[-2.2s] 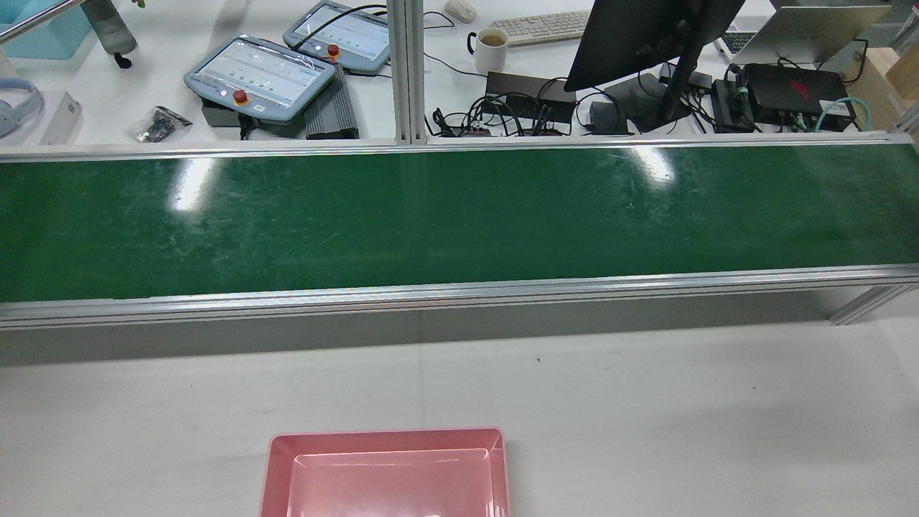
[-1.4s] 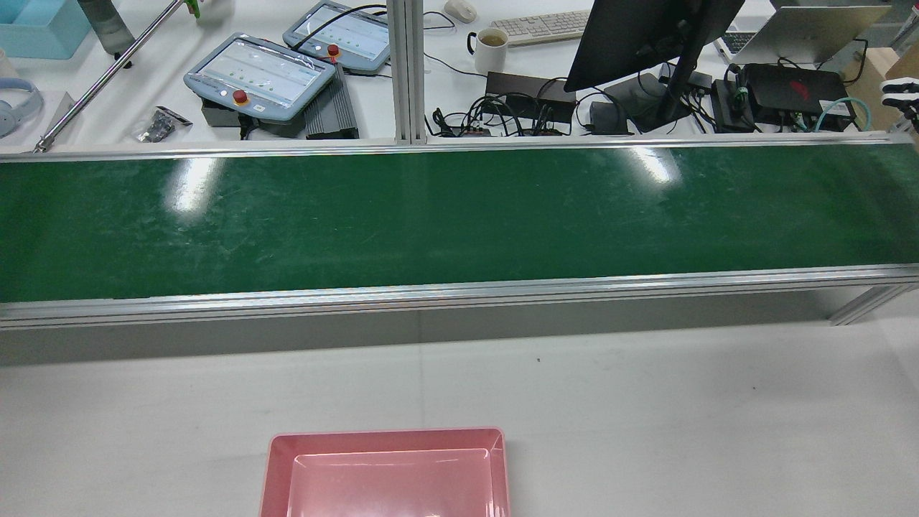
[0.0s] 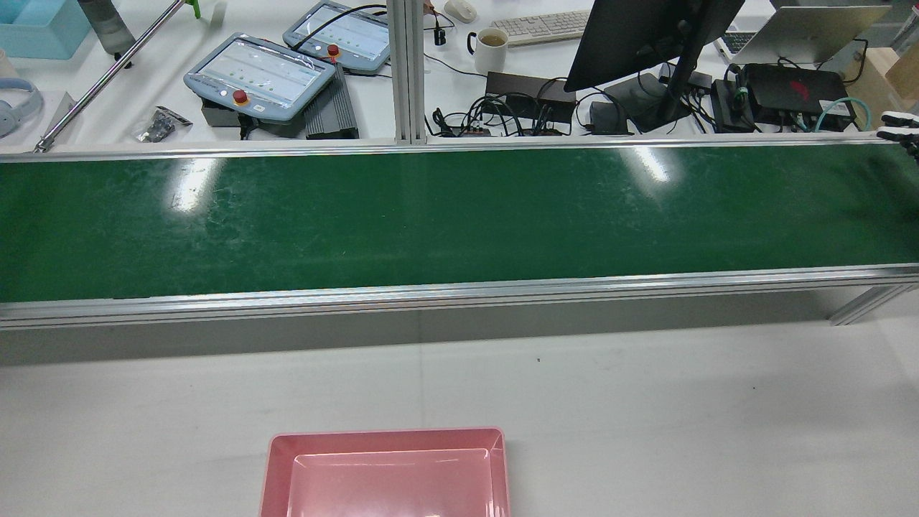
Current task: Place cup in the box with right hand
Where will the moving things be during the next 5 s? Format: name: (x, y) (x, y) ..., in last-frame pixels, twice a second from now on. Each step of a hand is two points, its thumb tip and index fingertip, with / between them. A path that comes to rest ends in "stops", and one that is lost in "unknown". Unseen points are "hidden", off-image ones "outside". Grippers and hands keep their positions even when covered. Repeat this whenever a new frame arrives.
light blue plastic cup: hidden hidden hidden hidden (7, 174) (22, 170) (36, 168) (52, 167) (81, 166) (110, 164) (134, 164)
white and black robot hand: (910, 155)/(877, 135) (910, 155)/(879, 135) (910, 155)/(878, 135) (910, 153)/(877, 134) (904, 140)/(874, 124) (902, 133)/(873, 114) (904, 126)/(871, 103) (902, 124)/(868, 100) (905, 130)/(875, 109) (908, 135)/(880, 116) (905, 135)/(876, 116)
human hand on the left: (434, 9)/(428, 11) outside outside (475, 4)/(465, 13) stops
human hand on the right: outside (554, 1)/(561, 6) outside outside outside outside outside (580, 7)/(587, 17) (580, 5)/(586, 15) (580, 4)/(586, 12) outside

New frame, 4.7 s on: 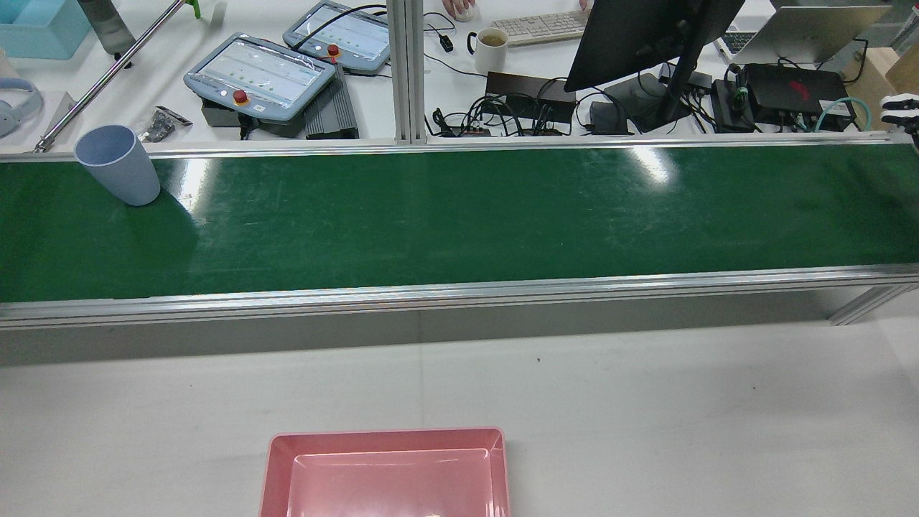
light blue plastic cup: (118, 164) (143, 164) (167, 163) (191, 162) (215, 161) (239, 160) (264, 159) (293, 158) (318, 158) (343, 158) (367, 157)
white and black robot hand: (908, 135)/(880, 116) (903, 135)/(874, 116) (902, 134)/(865, 105) (901, 133)/(858, 97) (895, 130)/(854, 94) (865, 123)/(827, 87) (793, 120)/(761, 80) (699, 131)/(677, 90) (650, 136)/(637, 94) (602, 141)/(597, 97) (562, 143)/(562, 99)
human hand on the right: (580, 4)/(586, 11) outside outside (556, 3)/(566, 8) (545, 3)/(555, 11) (548, 1)/(559, 6) (550, 1)/(559, 6) outside outside outside outside

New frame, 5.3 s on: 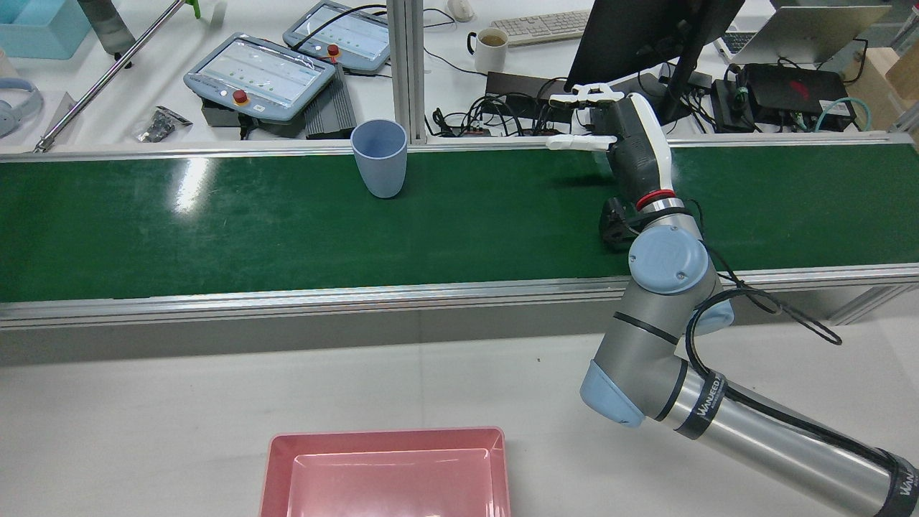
light blue plastic cup: (381, 157) (404, 156) (428, 155) (453, 155) (478, 155) (501, 154) (521, 153) (530, 150) (537, 145) (543, 141) (553, 117)
white and black robot hand: (546, 142)/(546, 98) (541, 161)/(540, 114) (540, 162)/(538, 116) (537, 162)/(536, 116) (533, 160)/(534, 117) (528, 157)/(533, 119) (533, 160)/(533, 119) (533, 160)/(534, 118) (536, 169)/(540, 114) (538, 177)/(545, 110) (545, 158)/(554, 79)

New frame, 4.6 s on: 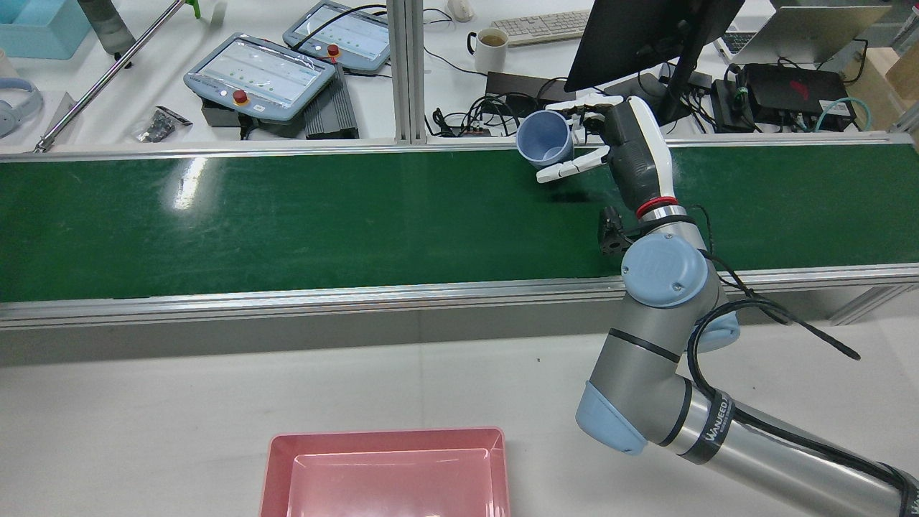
light blue plastic cup: (544, 141) (554, 114) (533, 162) (491, 265) (464, 340) (438, 415) (399, 483) (342, 516) hidden hidden hidden
white and black robot hand: (538, 178)/(546, 109) (546, 155)/(556, 75) (530, 208)/(529, 116) (497, 316)/(478, 213) (475, 388)/(450, 293) (452, 461)/(422, 373) (441, 516)/(402, 428) (484, 459)/(439, 381) (593, 272)/(568, 251) (734, 150)/(712, 107) (823, 106)/(797, 56)

